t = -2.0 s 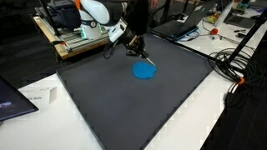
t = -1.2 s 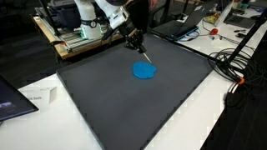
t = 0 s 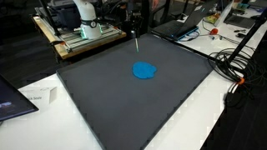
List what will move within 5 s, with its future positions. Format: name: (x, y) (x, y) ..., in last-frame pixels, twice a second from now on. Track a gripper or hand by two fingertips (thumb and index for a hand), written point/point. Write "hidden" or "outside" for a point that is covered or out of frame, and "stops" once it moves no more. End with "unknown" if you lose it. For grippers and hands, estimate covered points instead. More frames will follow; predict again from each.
thin sculpting tool with teal tip and black grip: (136, 41) (139, 46) (140, 51) (141, 56) (142, 57) (142, 56) (144, 51) (146, 45) (148, 42) (148, 45) (144, 51)
human hand: (158, 4)/(154, 9) outside outside (127, 4)/(124, 8) (127, 4)/(124, 8) (127, 3)/(124, 7) (128, 3)/(125, 7) (129, 3)/(125, 7) (129, 3)/(126, 7) (131, 2)/(128, 6) (132, 2)/(129, 6)
gripper: (135, 38)/(136, 38) (138, 42)/(139, 41) (139, 49)/(140, 48) (140, 54)/(141, 54) (141, 56)/(142, 55) (141, 55)/(142, 55) (144, 46)/(145, 46) (145, 39)/(146, 39) (148, 38)/(148, 39) (148, 42)/(148, 42) (145, 48)/(145, 48)

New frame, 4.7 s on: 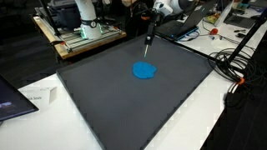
thin sculpting tool with teal tip and black grip: (147, 47) (143, 53) (142, 54) (143, 51) stops
human hand: (132, 2)/(128, 6) (133, 2)/(129, 5) (133, 2)/(129, 6) (132, 3)/(127, 7) (131, 3)/(126, 7) (130, 4)/(126, 8) (130, 4)/(126, 8) (129, 4)/(126, 8) (132, 4)/(128, 8) (144, 3)/(140, 8) (156, 3)/(152, 8)
gripper: (147, 43)/(148, 44) (143, 49)/(144, 50) (142, 51)/(142, 51) (144, 48)/(144, 48) (146, 45)/(147, 45) (146, 46)/(147, 46) (144, 49)/(145, 49) (145, 49)/(146, 48) (145, 48)/(146, 47) (146, 46)/(147, 45) (142, 48)/(144, 46)

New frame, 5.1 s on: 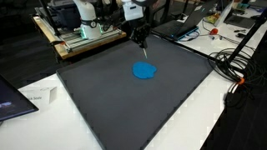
thin sculpting tool with teal tip and black grip: (144, 50) (144, 53) (144, 56) (144, 56) (144, 52) (140, 52) (136, 52) (138, 48) (141, 44) stops
human hand: (158, 3)/(154, 8) (157, 3)/(153, 8) (155, 3)/(151, 8) (155, 3)/(151, 7) (154, 3)/(150, 7) (153, 3)/(150, 9) (153, 4)/(149, 10) (154, 4)/(150, 9) (156, 3)/(152, 8) outside outside
gripper: (142, 48)/(143, 47) (140, 53)/(142, 51) (139, 56)/(140, 54) (140, 56)/(142, 54) (140, 51)/(141, 50) (135, 55)/(136, 54) (133, 51)/(134, 50) (134, 46)/(136, 45) (140, 41)/(141, 41) (142, 41)/(143, 41) (145, 42)/(146, 42)

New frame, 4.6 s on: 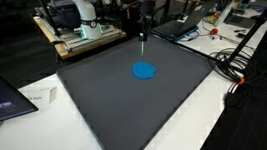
thin sculpting tool with teal tip and black grip: (143, 44) (142, 45) (139, 47) (137, 49) (138, 50) (138, 52) (139, 54) (140, 56) (141, 58) (141, 62) (141, 65)
gripper: (142, 41)/(143, 41) (144, 42)/(145, 41) (135, 44)/(137, 44) (136, 45)/(137, 44) (136, 48)/(138, 47) (139, 46)/(141, 46) (140, 46)/(142, 47) (140, 52)/(142, 52) (140, 55)/(142, 55) (141, 60)/(142, 60) (140, 62)/(142, 63)

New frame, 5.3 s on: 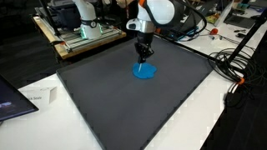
thin sculpting tool with teal tip and black grip: (141, 65) (140, 64) (141, 59) (138, 56) (134, 57) (131, 59) (128, 62) (129, 66) (126, 68) stops
gripper: (140, 62)/(142, 63) (140, 61)/(141, 62) (141, 55)/(142, 56) (139, 52)/(140, 53) (134, 53)/(136, 54) (131, 54)/(132, 55) (130, 58)/(131, 59) (131, 61)/(132, 62) (128, 64)/(129, 65) stops

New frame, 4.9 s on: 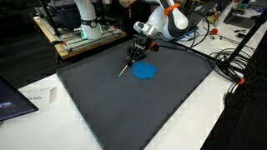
thin sculpting tool with teal tip and black grip: (125, 68) (129, 65) (132, 64) (134, 63) (135, 62) (135, 62) (135, 63) stops
gripper: (127, 64)/(129, 65) (131, 61)/(132, 62) (133, 59)/(135, 60) (134, 59)/(136, 60) (136, 58)/(138, 58) (139, 57)/(140, 58) (137, 58)/(138, 59) (134, 58)/(136, 59) (135, 59)/(136, 60) (135, 61)/(137, 62) (134, 61)/(135, 62)

